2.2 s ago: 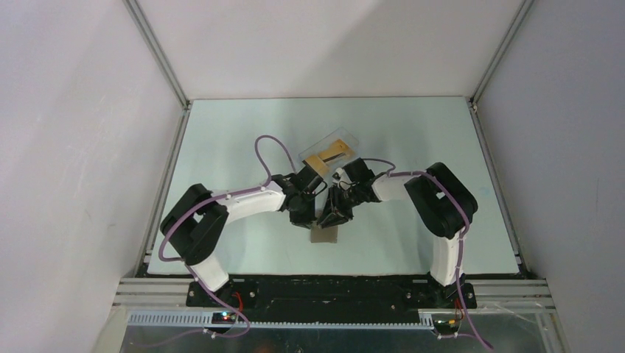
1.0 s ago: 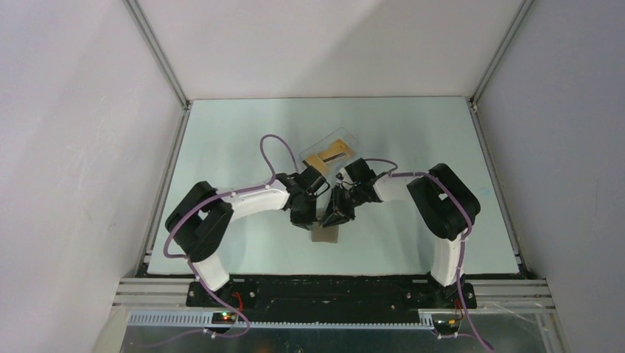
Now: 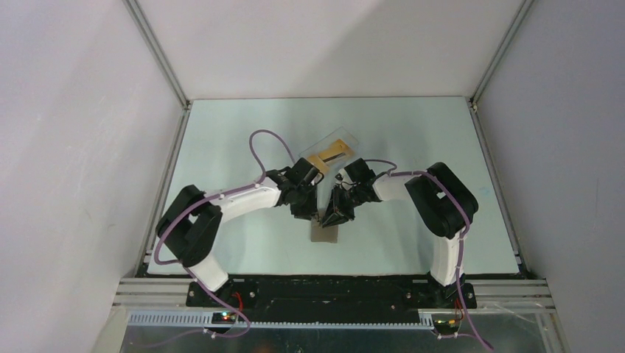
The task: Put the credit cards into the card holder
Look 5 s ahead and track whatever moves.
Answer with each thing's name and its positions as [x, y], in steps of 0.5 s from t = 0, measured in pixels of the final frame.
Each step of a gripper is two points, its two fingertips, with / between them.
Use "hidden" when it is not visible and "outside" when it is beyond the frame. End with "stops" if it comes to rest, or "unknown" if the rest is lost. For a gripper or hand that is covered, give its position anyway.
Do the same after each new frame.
robot's right gripper: [321, 225]/[323, 227] [320, 225]/[323, 227] [321, 226]/[322, 227] [322, 227]/[322, 227] [322, 227]/[322, 227] [321, 227]/[322, 227] [320, 226]/[322, 227] [321, 227]/[321, 227] [321, 228]/[321, 228] [322, 226]/[322, 226] [327, 214]/[332, 216]

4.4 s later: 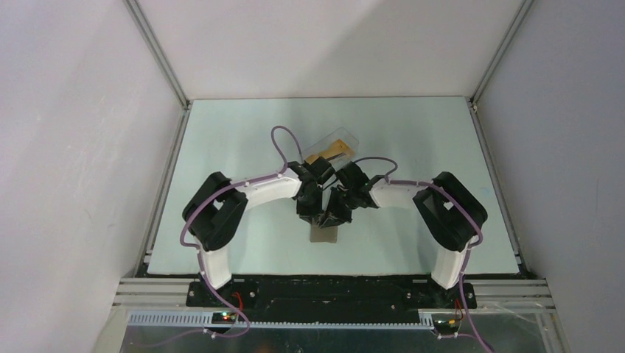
robot's right gripper: [322, 226]/[322, 227] [327, 214]/[332, 216] [325, 222]/[329, 224] [323, 226]/[326, 228] [323, 228]/[324, 228] [323, 228]/[323, 228] [322, 230]/[322, 230] [321, 228]/[322, 228] [324, 220]/[337, 225] [341, 224]/[356, 231] [328, 220]/[339, 230]

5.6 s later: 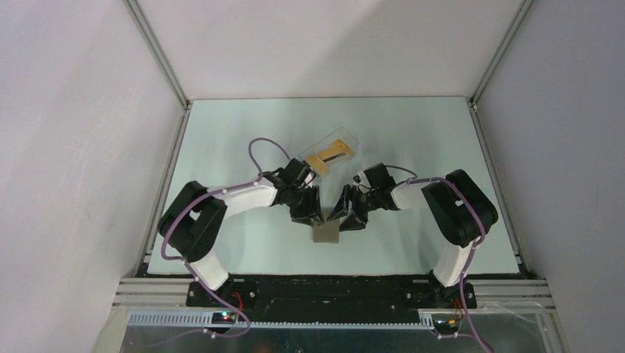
taupe card holder: [326, 225] [325, 225] [325, 223] [329, 217] [340, 197] [339, 195] [338, 191] [337, 190] [337, 190] [337, 189] [333, 192]
robot's left gripper: [312, 223]/[323, 222] [313, 222]/[323, 220] [315, 221]/[318, 220] [307, 205]/[319, 202] [306, 180]/[317, 182] [325, 189]/[330, 192] [329, 187]/[332, 190] [330, 187]/[332, 188] stops
robot's right gripper: [328, 220]/[339, 230] [329, 221]/[338, 230] [326, 224]/[330, 227] [335, 214]/[336, 214] [342, 198]/[342, 198] [342, 194]/[342, 194] [341, 190]/[341, 190] [340, 190]/[340, 190] [340, 190]/[340, 190] [340, 189]/[340, 190] [335, 192]/[335, 192]

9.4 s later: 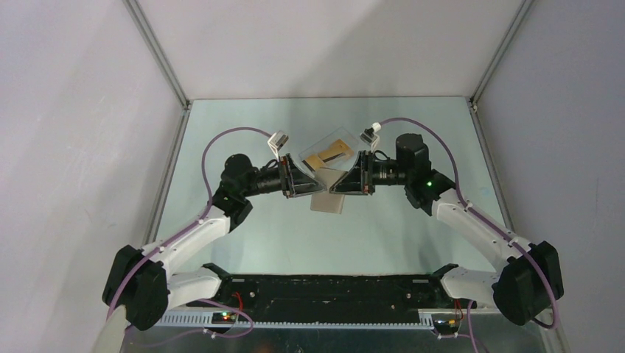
robot's left gripper: [326, 188]/[327, 187] [326, 189]/[328, 187] [313, 188]/[314, 187] [311, 193]/[310, 192] [313, 191]/[313, 190] [313, 188]/[312, 188] [314, 188]/[313, 188] stops

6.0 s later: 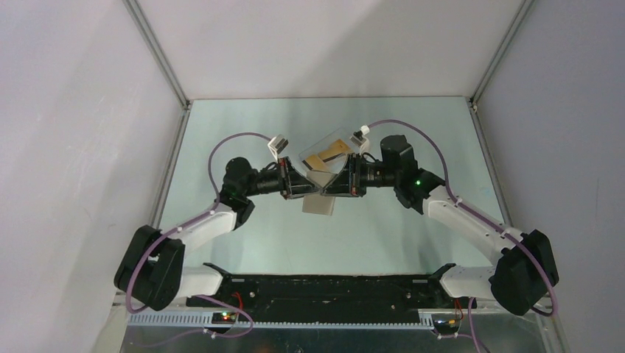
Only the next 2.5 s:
taupe card holder: [319, 193] [319, 193] [318, 206] [320, 220] stops
robot's left gripper: [323, 190]/[323, 189] [323, 189]/[324, 188] [303, 196]/[322, 195] [271, 195]/[296, 193] [277, 210]/[301, 209] [250, 187]/[277, 183]
robot's right gripper: [322, 193]/[323, 193] [322, 193]/[323, 193] [321, 203]/[322, 204] [318, 219]/[326, 222] [325, 220]/[344, 226] [356, 189]/[381, 192]

